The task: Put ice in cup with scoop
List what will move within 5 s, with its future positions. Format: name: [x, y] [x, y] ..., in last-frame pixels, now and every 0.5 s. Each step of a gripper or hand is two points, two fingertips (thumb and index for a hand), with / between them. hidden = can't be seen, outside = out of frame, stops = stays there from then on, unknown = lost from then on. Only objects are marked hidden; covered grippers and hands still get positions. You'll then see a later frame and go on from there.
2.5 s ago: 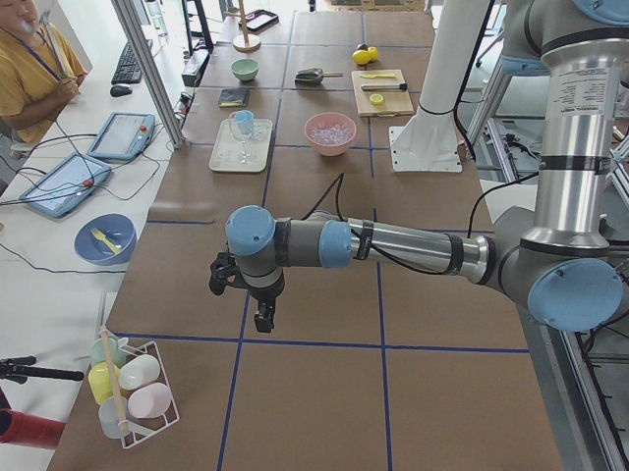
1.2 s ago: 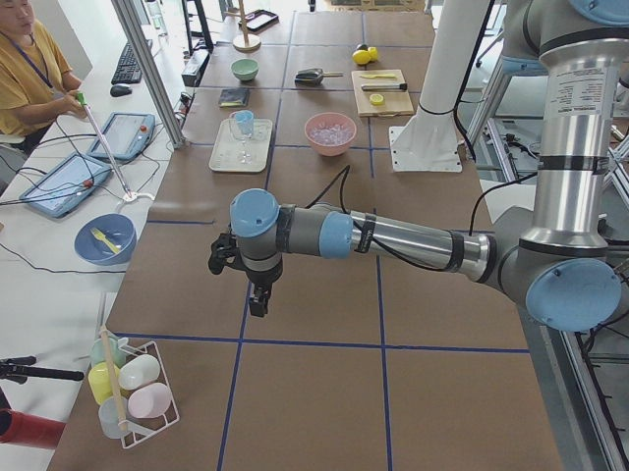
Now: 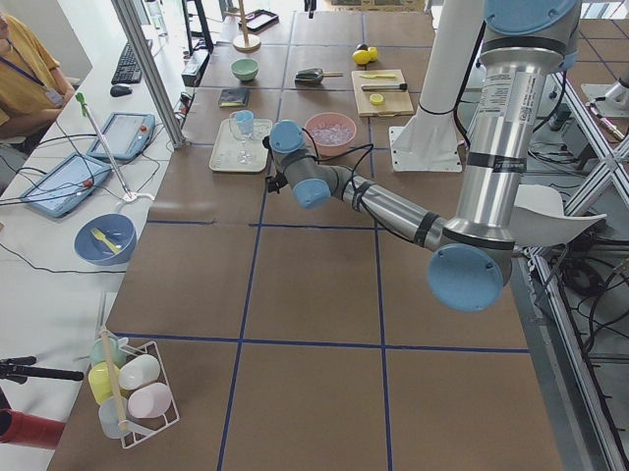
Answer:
hand on the left: [62, 107]/[68, 112] [60, 98]/[66, 104] [42, 108]/[48, 112] [36, 112]/[43, 115] [44, 105]/[52, 108] [47, 99]/[55, 103] [53, 93]/[61, 96] [62, 86]/[70, 89] [62, 106]/[69, 109] [63, 106]/[70, 110] [66, 102]/[74, 104]
hand on the right: [69, 93]/[64, 101] [57, 101]/[52, 111] [36, 107]/[26, 116] [25, 107]/[13, 115] [27, 103]/[14, 109] [25, 98]/[13, 104] [32, 94]/[21, 101] [46, 92]/[38, 101] [63, 91]/[58, 99] [70, 88]/[66, 96] [72, 85]/[67, 92]
robot's left gripper: [278, 192]/[304, 182] [296, 166]/[321, 162] [304, 155]/[328, 153] [314, 159]/[336, 159] [315, 157]/[337, 157] stops
robot's right gripper: [316, 20]/[312, 14] [315, 19]/[312, 13] [316, 19]/[313, 14] [319, 25]/[317, 21] [326, 34]/[325, 29] [331, 51]/[331, 44] [335, 70]/[337, 61] [336, 78]/[338, 68] [337, 83]/[339, 74] [336, 82]/[337, 78] [337, 77]/[337, 75]

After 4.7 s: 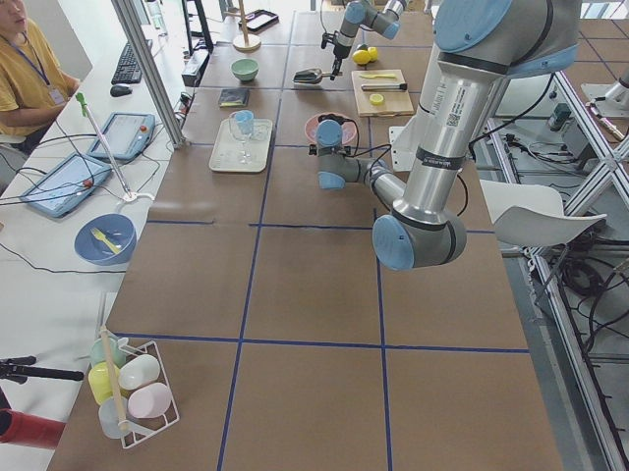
metal scoop: [313, 76] [314, 69] [320, 75] [325, 82] [329, 87] [332, 90] [334, 93] [335, 95] [334, 96] stops
hand on the left: [64, 104]/[71, 108] [67, 100]/[75, 103] [68, 100]/[76, 102] [68, 100]/[76, 101] [68, 99]/[76, 100] [70, 96]/[77, 97] [71, 94]/[78, 95] [71, 91]/[78, 93] stops
hand on the right: [72, 87]/[68, 95] [72, 84]/[67, 91] [72, 84]/[67, 91] [72, 84]/[67, 91] [72, 84]/[67, 91] [72, 83]/[68, 90] [72, 83]/[68, 90] [64, 67]/[60, 70] [44, 30]/[40, 25] [35, 15]/[29, 6] [35, 20]/[27, 12]
robot's right gripper: [336, 81]/[336, 78] [339, 74]/[339, 71] [347, 70]/[346, 68] [355, 76]/[352, 75] [352, 82]/[349, 81] [352, 78]/[348, 76] [351, 72]/[346, 70] stops

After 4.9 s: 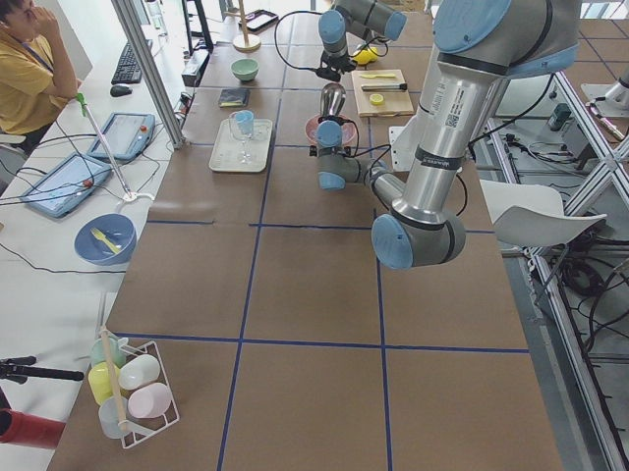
metal scoop: [333, 99] [335, 104] [335, 107] [334, 110] [334, 113] [334, 116] [334, 117] [332, 117] [331, 116] stops
hand on the right: [36, 20]/[28, 12] [26, 23]/[16, 15] [25, 25]/[16, 17] [26, 26]/[18, 18] [27, 27]/[19, 19] [27, 28]/[20, 19] [33, 31]/[30, 21] [39, 36]/[45, 31] [43, 42]/[61, 43] stops
robot's right gripper: [347, 73]/[343, 71] [349, 78]/[344, 76] [349, 86]/[344, 85] [347, 92]/[342, 91] [346, 96]/[341, 95] [345, 102]/[340, 101] [345, 108]/[340, 108] [344, 110]/[340, 110] [341, 113]/[337, 112] [341, 111]/[336, 110] [342, 107]/[337, 106]

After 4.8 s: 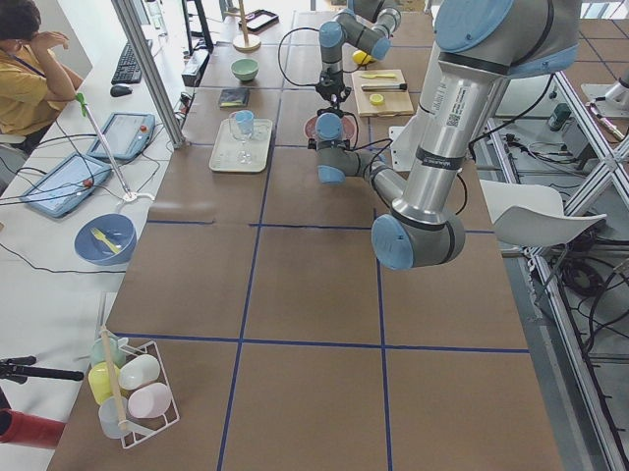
metal scoop: [329, 114] [329, 108] [328, 103] [325, 98] [316, 92] [307, 86] [296, 85] [286, 85] [277, 87] [270, 90] [267, 93]
scoopful of ice cubes: hidden hidden hidden [322, 100] [311, 94] [301, 88] [291, 87] [280, 87] [271, 89] [263, 92] [259, 96]
hand on the right: [45, 43]/[67, 44] [42, 42]/[62, 42] [39, 41]/[57, 41] [37, 40]/[53, 39] [36, 39]/[52, 39] [35, 38]/[51, 38] [34, 38]/[51, 38] [34, 37]/[50, 38] [33, 37]/[50, 38] [31, 38]/[45, 37] [25, 37]/[30, 31]
robot's left gripper: [317, 148]/[340, 150] [316, 149]/[339, 150] [316, 147]/[339, 148] [317, 140]/[340, 142] [318, 136]/[341, 137] [309, 140]/[332, 140] [298, 149]/[323, 149] [278, 167]/[303, 168] [268, 192]/[294, 197] [248, 213]/[276, 210] [236, 239]/[265, 231]
robot's right gripper: [341, 109]/[337, 109] [343, 102]/[338, 101] [342, 96]/[337, 95] [341, 94]/[336, 93] [338, 91]/[334, 90] [333, 83]/[329, 81] [324, 78]/[321, 75] [315, 80]/[312, 78] [306, 86]/[304, 84] [300, 88]/[298, 86] [296, 92]/[295, 89]

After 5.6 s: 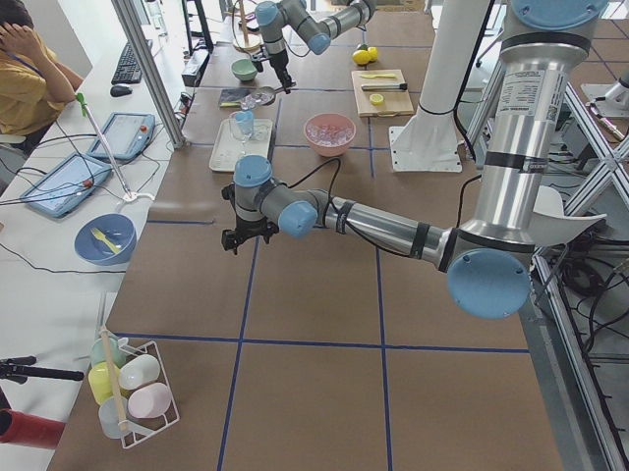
metal scoop: [262, 96] [262, 96] [261, 95] [261, 93] [261, 92] [260, 91] [260, 91] [261, 87] [264, 78] [269, 66] [279, 57]
scoopful of ice cubes: [254, 100] [252, 102] [250, 103] [249, 106] [247, 108] [246, 113] [245, 118] stops
hand on the left: [7, 34]/[4, 25] [7, 35]/[4, 26] [8, 35]/[5, 27] [8, 35]/[9, 27] [9, 34]/[13, 27] [9, 34]/[15, 27] [9, 34]/[15, 25] [8, 31]/[14, 22] [6, 26]/[11, 16] stops
robot's left gripper: [236, 251]/[265, 242] [238, 255]/[267, 245] [239, 260]/[268, 249] [241, 264]/[270, 252] [242, 265]/[270, 253] [243, 267]/[272, 255] [243, 267]/[272, 255] [243, 267]/[271, 255] [240, 274]/[268, 261] [234, 304]/[258, 283] [241, 320]/[258, 291]
robot's right gripper: [292, 93]/[290, 91] [293, 90]/[291, 88] [291, 87]/[289, 84] [289, 84]/[286, 81] [290, 79]/[288, 77] [289, 77]/[287, 74] [289, 76]/[287, 73] [289, 75]/[287, 72] [292, 71]/[289, 68] [298, 55]/[296, 52] [310, 51]/[309, 49]

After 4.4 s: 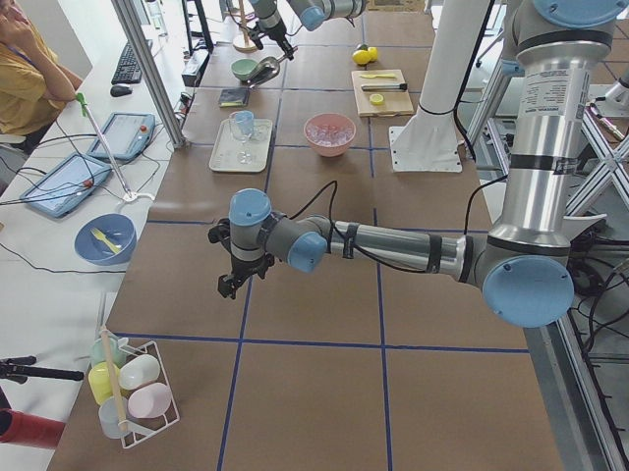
metal scoop: [266, 71] [276, 56] [289, 60] [302, 64] [308, 68] [311, 72] stops
hand on the left: [5, 23]/[8, 12] [5, 23]/[8, 14] [5, 26]/[9, 18] [5, 29]/[10, 22] [5, 31]/[11, 26] [6, 34]/[12, 30] [24, 52]/[30, 50] [46, 75]/[53, 75] [67, 97]/[74, 99] [64, 101]/[71, 104] [61, 104]/[67, 108]
hand on the right: [17, 25]/[12, 12] [17, 26]/[12, 14] [17, 28]/[11, 18] [17, 30]/[10, 22] [17, 33]/[9, 26] [17, 36]/[9, 30] [33, 49]/[26, 47] [53, 64]/[48, 67] [72, 79]/[69, 87] [69, 83]/[66, 91] [67, 88]/[63, 96]
robot's left gripper: [233, 298]/[259, 279] [239, 318]/[258, 291] [251, 319]/[262, 288] [257, 319]/[266, 288] [256, 316]/[265, 285] [255, 316]/[265, 284] [255, 315]/[264, 284] [254, 314]/[264, 283] [254, 314]/[264, 282] [254, 313]/[264, 281] [258, 321]/[267, 288]
robot's right gripper: [297, 58]/[294, 56] [307, 52]/[305, 49] [319, 59]/[318, 56] [329, 69]/[330, 66] [336, 76]/[336, 74] [337, 78]/[338, 75] [338, 79]/[338, 77] [339, 80]/[339, 78] [338, 83]/[339, 75] [336, 74]/[336, 64] [322, 45]/[325, 36]

